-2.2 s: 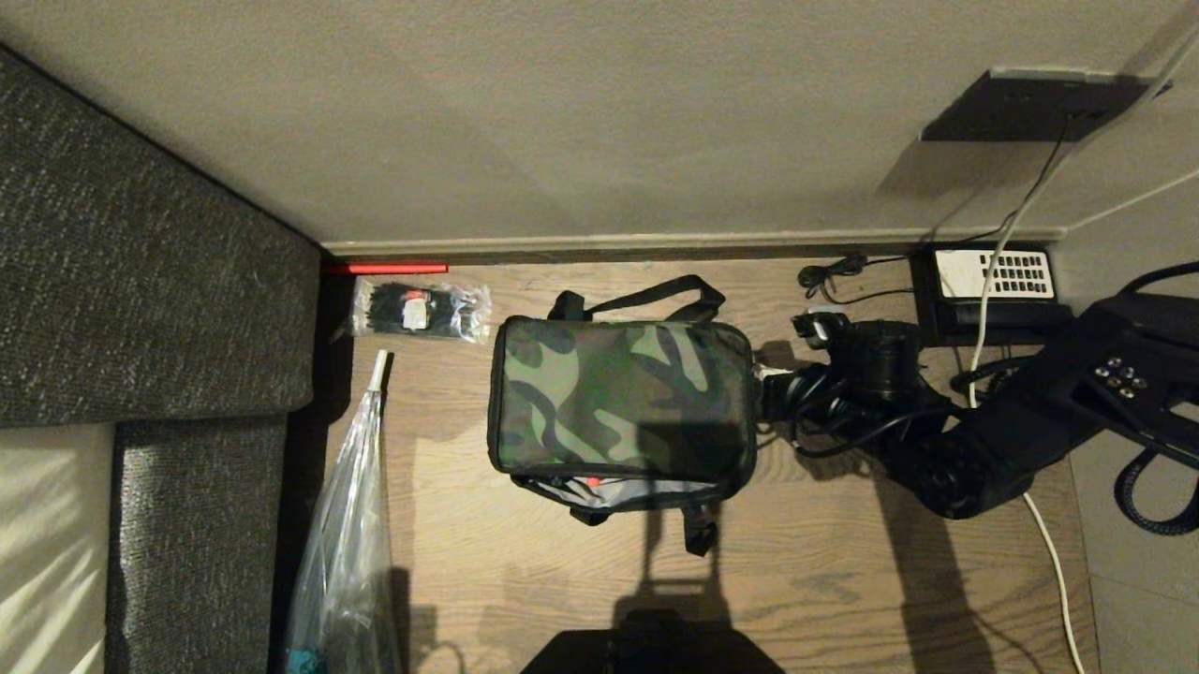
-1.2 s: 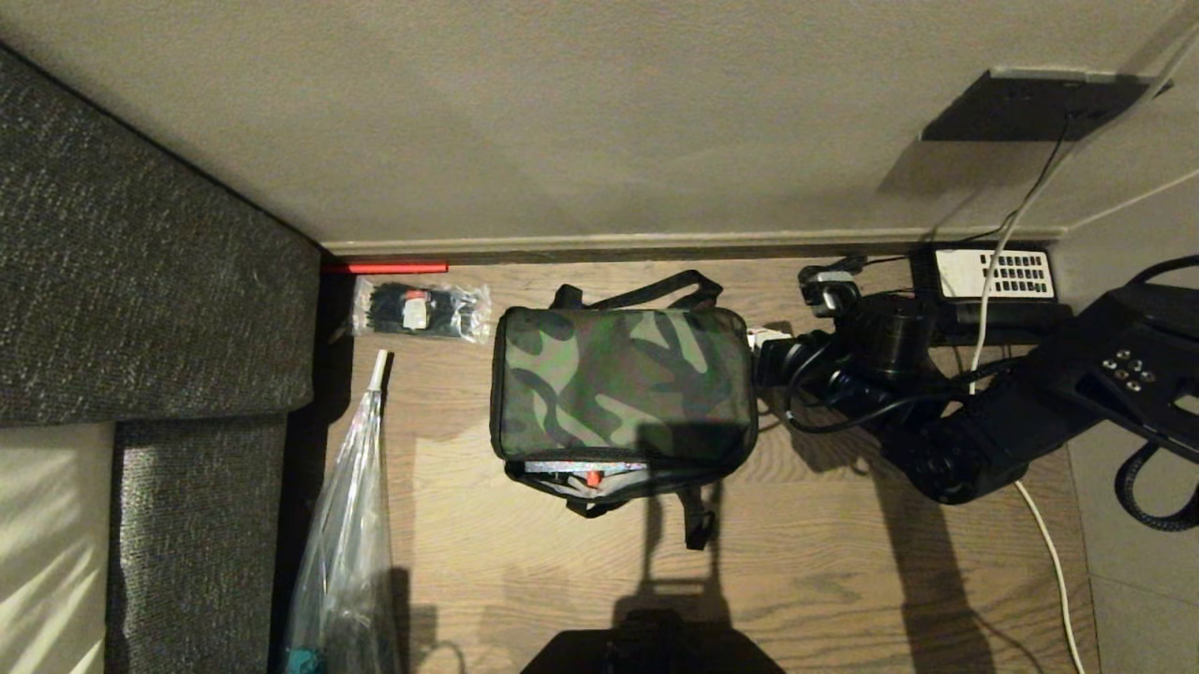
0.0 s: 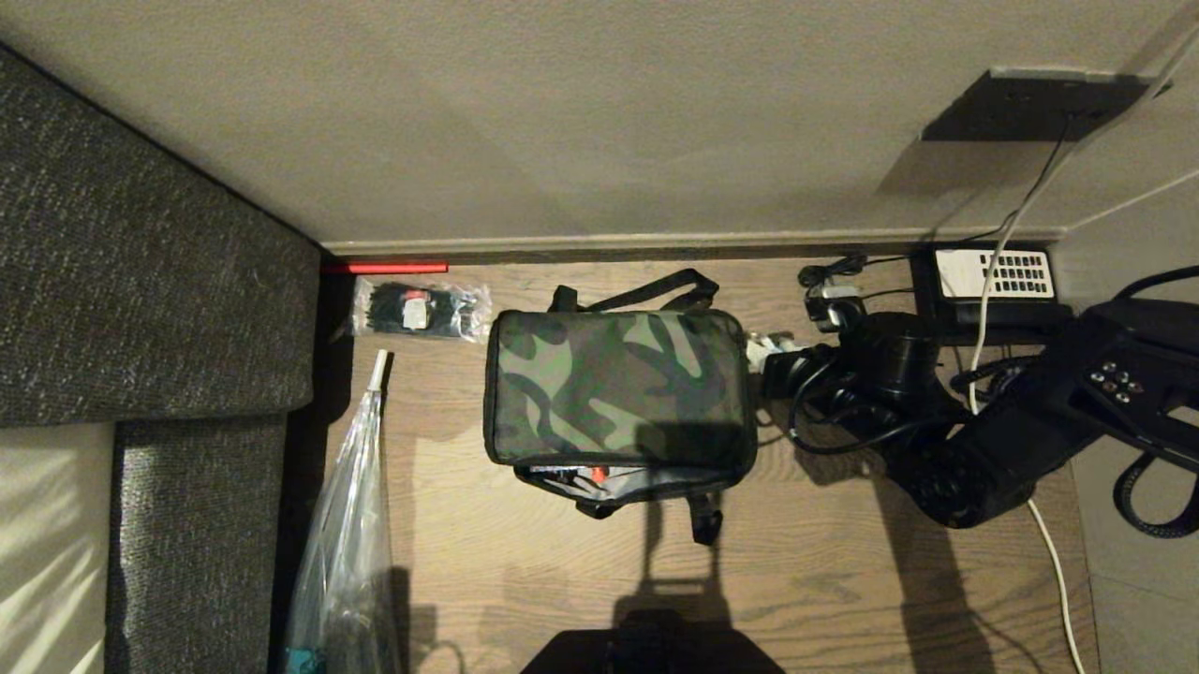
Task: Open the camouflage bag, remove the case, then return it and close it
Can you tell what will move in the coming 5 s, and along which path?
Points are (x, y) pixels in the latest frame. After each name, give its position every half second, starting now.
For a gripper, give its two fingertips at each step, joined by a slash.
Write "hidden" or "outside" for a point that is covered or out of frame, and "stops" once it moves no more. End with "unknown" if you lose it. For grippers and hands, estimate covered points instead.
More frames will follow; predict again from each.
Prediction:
robot's right gripper: (746, 331)/(777, 326) (759, 375)/(812, 367) (710, 406)/(769, 421) (683, 398)/(743, 419) (669, 330)/(710, 388) (720, 222)/(748, 300) (755, 208)/(790, 280) (724, 347)/(786, 372) (671, 386)/(734, 408) (654, 336)/(702, 386) (670, 335)/(700, 369)

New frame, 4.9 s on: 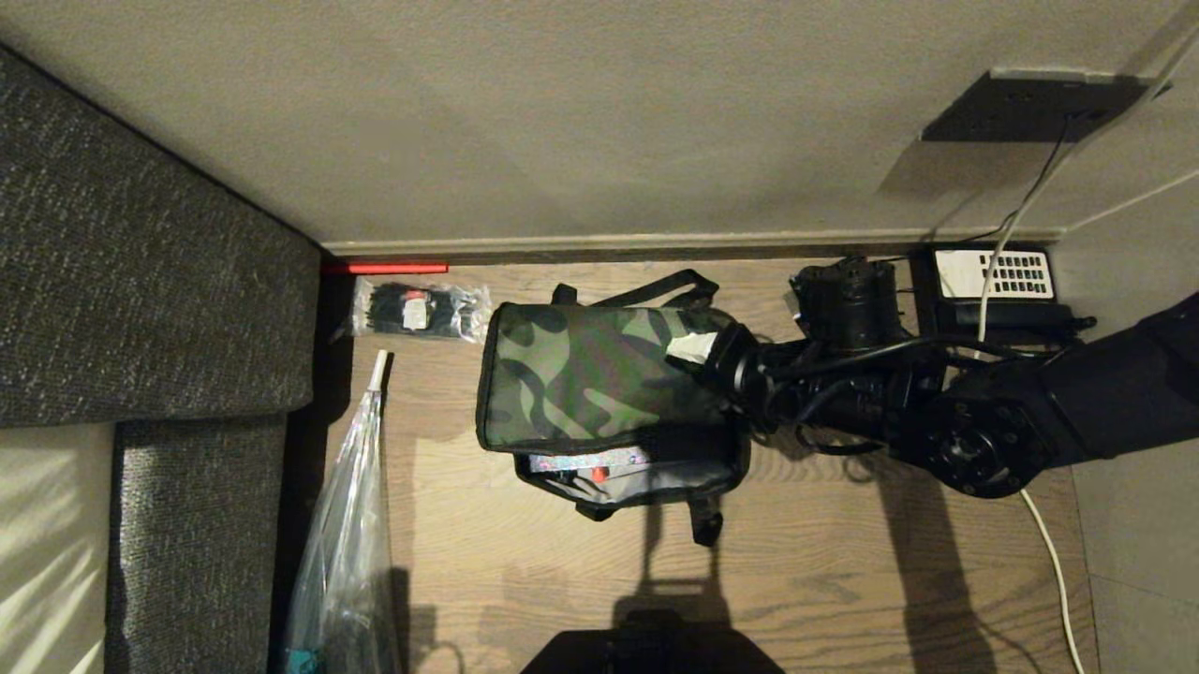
camouflage bag: (616, 401) (615, 397) (617, 393) (620, 389) (622, 380) (622, 365) (621, 364) (620, 385) (619, 401) stops
robot's right gripper: (667, 329)/(700, 369) (691, 341)/(693, 344) (704, 282)/(707, 285) (703, 267)/(719, 279) (698, 230)/(735, 258) (717, 179)/(762, 212) (714, 181)/(764, 210) (694, 254)/(749, 278) (688, 296)/(745, 315) (727, 303)/(780, 332) (745, 324)/(794, 369)

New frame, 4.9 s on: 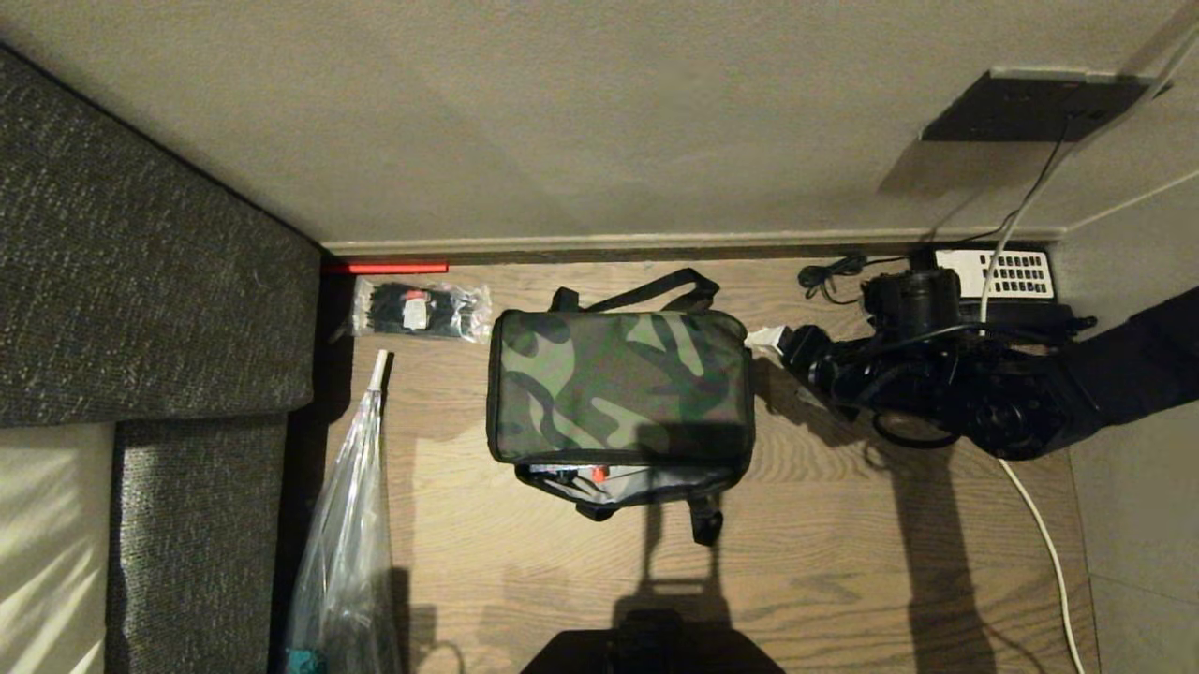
robot's right gripper: (746, 325)/(794, 371) (741, 312)/(791, 350) (745, 314)/(789, 358) (741, 267)/(758, 334) (733, 283)/(753, 345) (742, 290)/(749, 327) (739, 313)/(740, 314) (733, 306)/(748, 338) (740, 305)/(765, 350) (740, 294)/(757, 354) (733, 283)/(743, 346)

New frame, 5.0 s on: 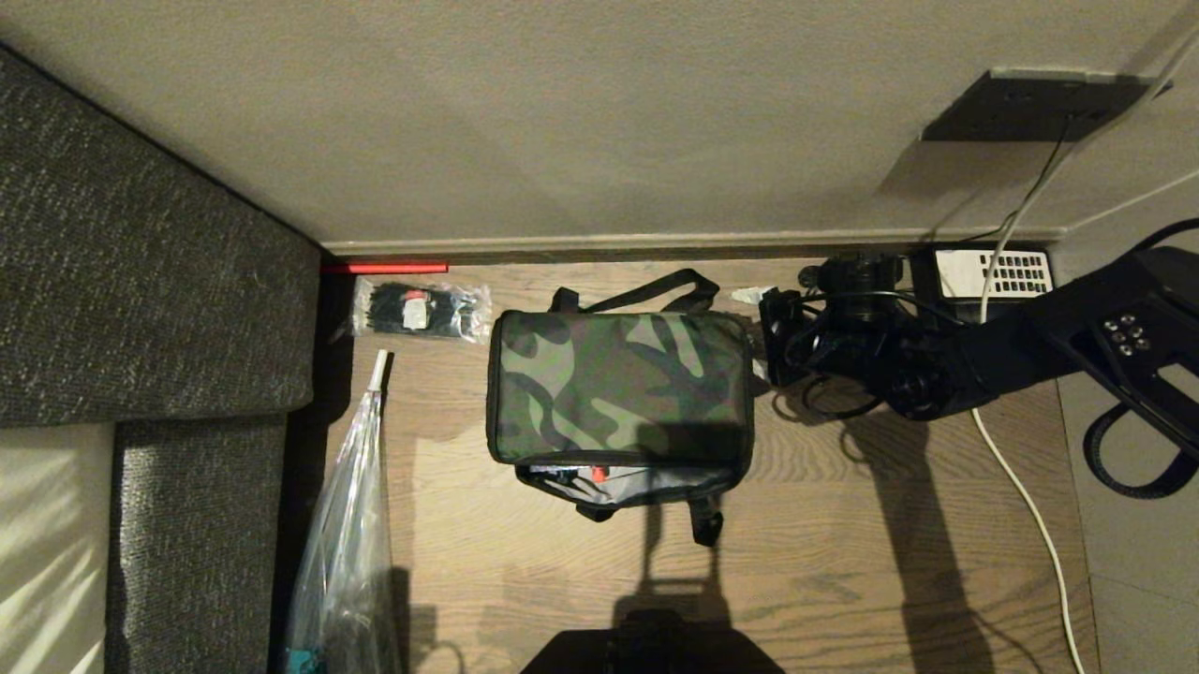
robot's right gripper: (733, 283)/(743, 346) (738, 298)/(739, 309) (742, 279)/(742, 281) (730, 279)/(731, 281) (716, 272)/(717, 274) (711, 282)/(712, 284) (728, 280)/(729, 282) (736, 284)/(737, 285) (742, 268)/(743, 269) (742, 285)/(744, 286) (740, 279)/(741, 279)

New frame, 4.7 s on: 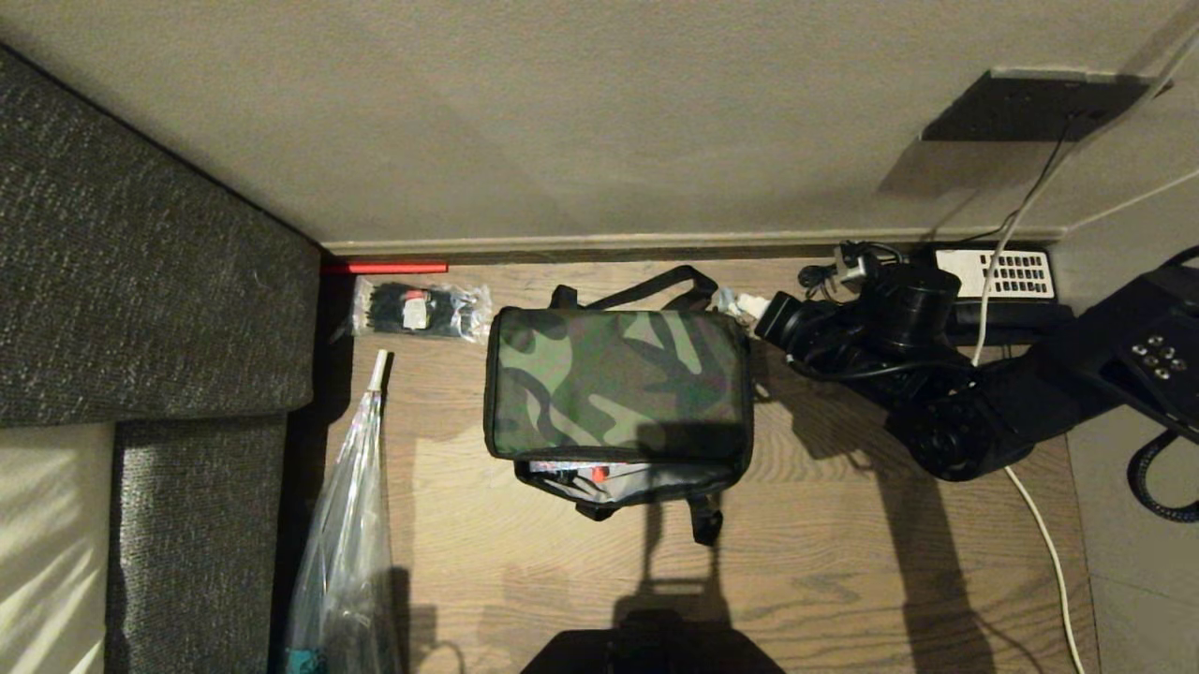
robot's right gripper: (742, 286)/(744, 286) (735, 278)/(736, 278) (729, 269)/(730, 269) (719, 269)/(720, 269) (713, 266)/(714, 267) (715, 265)/(716, 265) (715, 261)/(717, 262) (719, 265)/(745, 275) (762, 288)/(792, 316) (713, 324)/(745, 367) (707, 339)/(749, 368)

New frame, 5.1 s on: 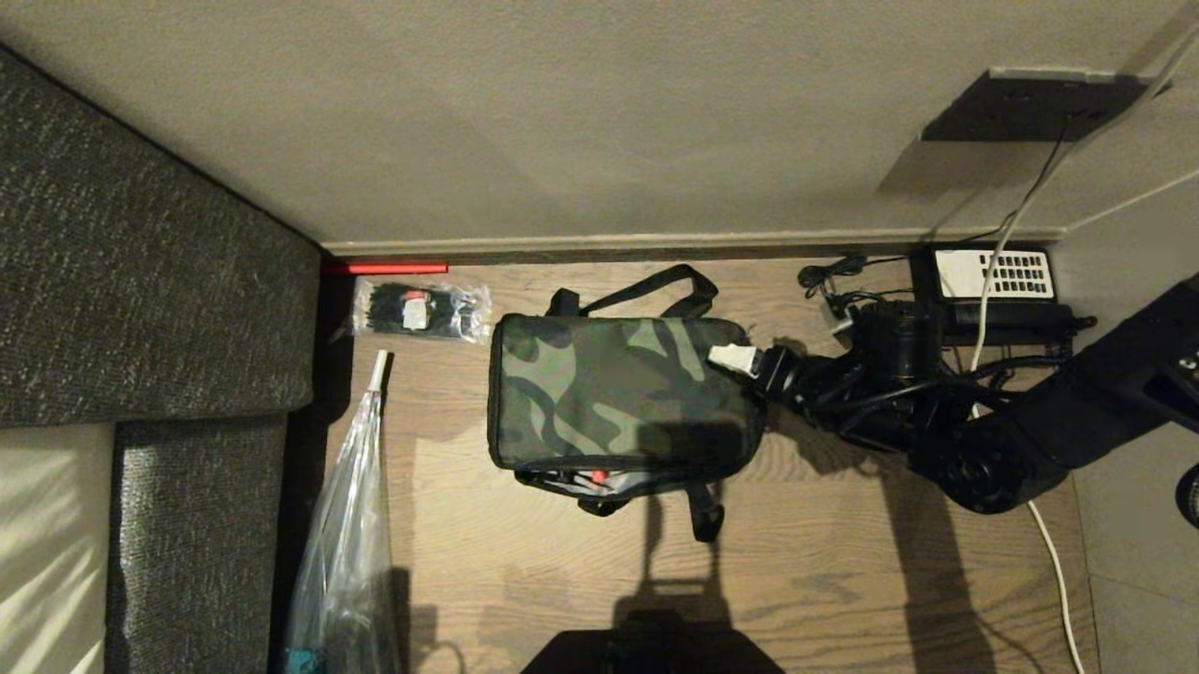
camouflage bag: (626, 404) (623, 406) (618, 403) (618, 395) (623, 360) (628, 337) stops
robot's right gripper: (709, 341)/(752, 370) (711, 345)/(755, 378) (687, 330)/(719, 382) (716, 222)/(714, 307) (737, 168)/(731, 256) (735, 149)/(756, 217) (738, 190)/(760, 237) (906, 336)/(907, 336) (1152, 613)/(1155, 612) (1197, 668)/outside outside

